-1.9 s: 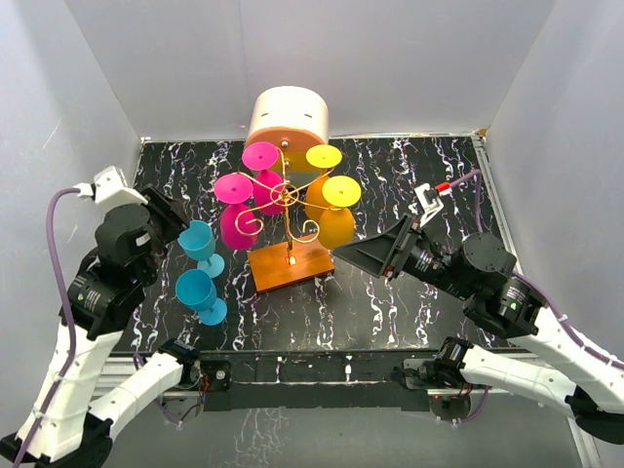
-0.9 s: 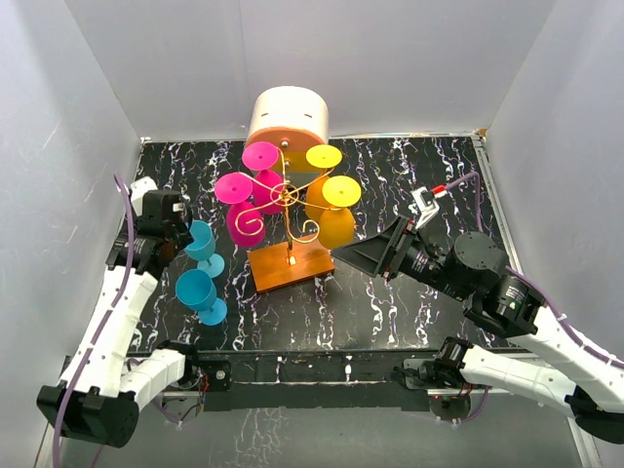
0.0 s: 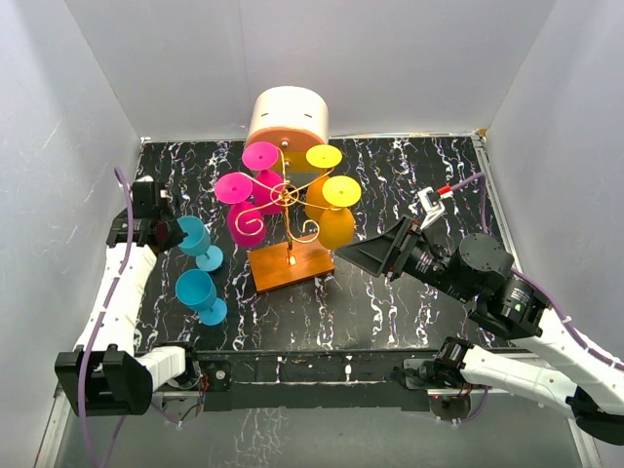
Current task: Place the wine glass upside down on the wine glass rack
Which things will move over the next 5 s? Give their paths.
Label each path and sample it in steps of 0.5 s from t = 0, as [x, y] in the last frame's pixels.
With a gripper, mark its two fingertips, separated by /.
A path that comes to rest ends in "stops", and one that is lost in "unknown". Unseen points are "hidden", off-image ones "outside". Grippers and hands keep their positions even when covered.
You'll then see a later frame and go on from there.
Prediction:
light blue wine glass: [197, 241] [146, 179] [146, 147] [220, 144] [248, 135] [266, 132] [307, 147] [329, 156] [329, 157] [331, 157] [340, 159]
robot's left gripper: [172, 240]/[173, 240] [117, 184]/[119, 183] [110, 157]/[112, 156] [183, 141]/[184, 141] [212, 134]/[213, 134] [236, 131]/[237, 131] [277, 144]/[277, 144] [295, 148]/[296, 149] [295, 146]/[296, 147] [297, 145]/[298, 146] [304, 151]/[305, 152]
robot's right gripper: [338, 248]/[347, 250] [327, 241]/[338, 244] [306, 210]/[315, 219] [316, 169]/[319, 186] [314, 154]/[312, 176] [320, 135]/[315, 159] [350, 131]/[344, 150] [372, 133]/[366, 147] [373, 142]/[368, 156] [367, 145]/[362, 159] [366, 144]/[365, 148]

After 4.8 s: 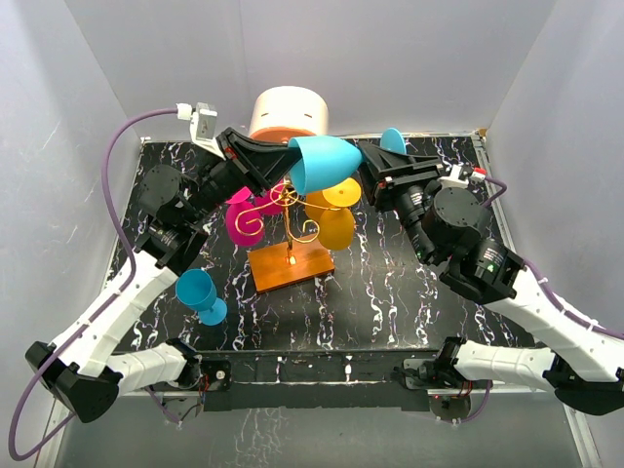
light blue wine glass: [336, 160] [348, 158] [362, 171] [372, 207] [388, 239] [393, 248] [380, 244] [363, 239] [350, 232] [342, 228] [331, 229]
robot's left gripper: [304, 149]/[304, 150] [299, 158]/[304, 165] [279, 169]/[292, 185] [276, 159]/[290, 171] [290, 160]/[303, 161] [323, 170]/[331, 161] [349, 192]/[358, 181] [345, 199]/[350, 189] [341, 206]/[342, 205] [325, 203]/[325, 202] [324, 208]/[324, 206]
robot's right gripper: [365, 143]/[361, 154] [375, 142]/[374, 146] [393, 145]/[392, 148] [388, 168]/[389, 169] [402, 210]/[404, 209] [403, 226]/[406, 223] [373, 224]/[376, 220] [353, 218]/[356, 214] [341, 215]/[344, 211] [344, 234]/[363, 209] [383, 253]/[404, 223]

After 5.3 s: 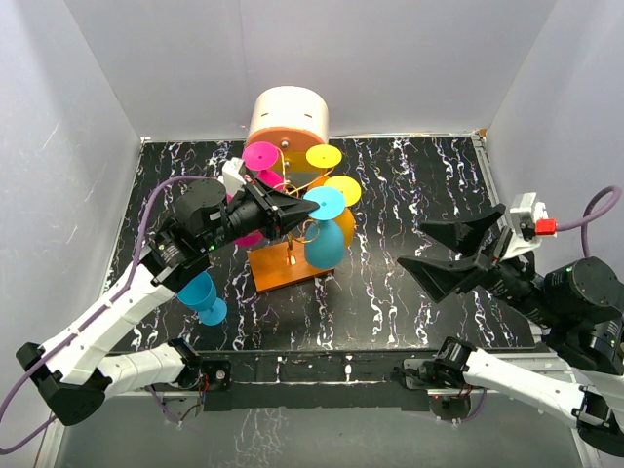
light blue wine glass: [324, 230] [308, 223] [297, 234] [300, 244] [307, 246] [308, 239] [300, 243] [305, 240] [309, 242] stops
robot's left gripper: [316, 205]/[317, 204] [303, 200]/[304, 198] [291, 211]/[291, 209] [300, 225]/[301, 224] [309, 227]/[310, 225] [312, 220]/[313, 219] [306, 221]/[310, 218] [300, 220]/[307, 216] [292, 217]/[303, 211] [246, 207]/[261, 202] [176, 253]/[192, 248]
robot's right gripper: [398, 255]/[418, 223] [429, 257]/[447, 224] [410, 253]/[430, 223] [387, 247]/[411, 222] [390, 244]/[414, 222] [395, 244]/[418, 222] [397, 242]/[420, 221] stops

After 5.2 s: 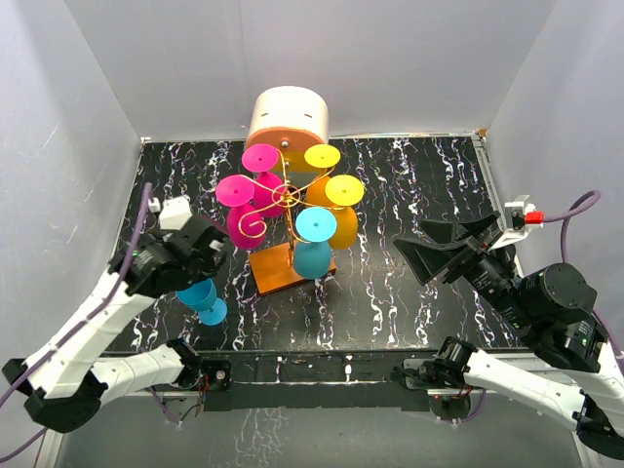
blue wine glass: [200, 295] [200, 294] [197, 287] [156, 247] [124, 174] [170, 107] [252, 89] [292, 93] [297, 97] [299, 101] [306, 114]
robot's left gripper: [186, 270]/[203, 265] [203, 281]/[217, 276] [207, 275]/[208, 274] [159, 233]/[161, 232] [107, 172]/[109, 171] [163, 111]/[164, 111] [235, 92]/[235, 92] [267, 97]/[268, 97] [271, 103]/[272, 103] [265, 107]/[266, 108] [226, 129]/[230, 132]
robot's right gripper: [395, 237]/[419, 221] [395, 237]/[419, 221] [395, 237]/[419, 221] [382, 232]/[406, 218] [367, 231]/[386, 217] [326, 198]/[339, 190] [324, 122]/[324, 137] [340, 84]/[332, 105] [330, 80]/[324, 96] [327, 85]/[326, 89] [346, 94]/[345, 97]

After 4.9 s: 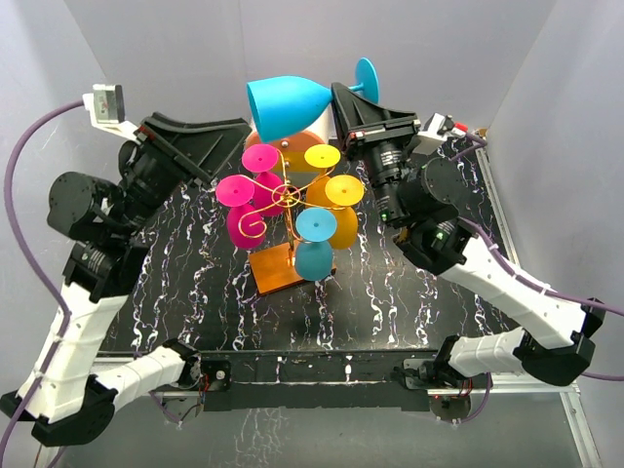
blue wine glass: [302, 102] [313, 146] [270, 197] [252, 216] [242, 219] [228, 230] [210, 245] [206, 254] [207, 254] [210, 253] [222, 265]
robot's left gripper: [244, 120]/[246, 123] [196, 129]/[198, 133] [222, 127]/[225, 125] [229, 157]/[233, 149] [228, 174]/[233, 159] [222, 180]/[226, 166] [199, 202]/[200, 193] [198, 208]/[198, 201] [192, 212]/[192, 210] [183, 213]/[183, 211] [220, 226]/[221, 224]
robot's right gripper: [338, 85]/[337, 89] [350, 115]/[350, 116] [286, 165]/[287, 164] [255, 192]/[258, 190] [246, 194]/[249, 190] [227, 208]/[230, 204] [205, 223]/[208, 220] [200, 235]/[202, 231] [201, 242]/[206, 231] [241, 251]/[252, 218] [299, 240]/[308, 210]

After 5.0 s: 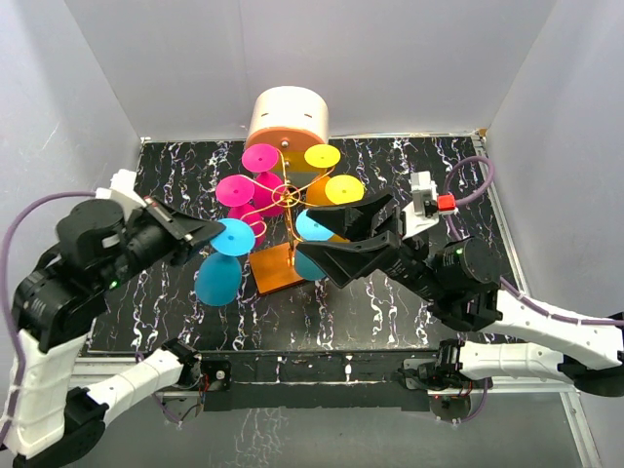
blue wine glass: [222, 265] [257, 254] [265, 244] [265, 240] [260, 243] [259, 242] [251, 242] [244, 249] [246, 252] [250, 245] [248, 243]
robot's left gripper: [223, 226]/[224, 224] [262, 217]/[263, 216] [266, 206]/[267, 204] [260, 203]/[261, 202] [252, 206]/[253, 204] [251, 207]/[251, 205] [240, 207]/[241, 205] [231, 214]/[231, 213] [237, 218]/[238, 217] [249, 211]/[249, 210] [248, 209]/[251, 206]
robot's right gripper: [300, 240]/[309, 210] [311, 241]/[321, 214] [322, 239]/[329, 213] [323, 239]/[331, 214] [323, 239]/[331, 214] [322, 239]/[329, 215] [322, 239]/[329, 216] stops

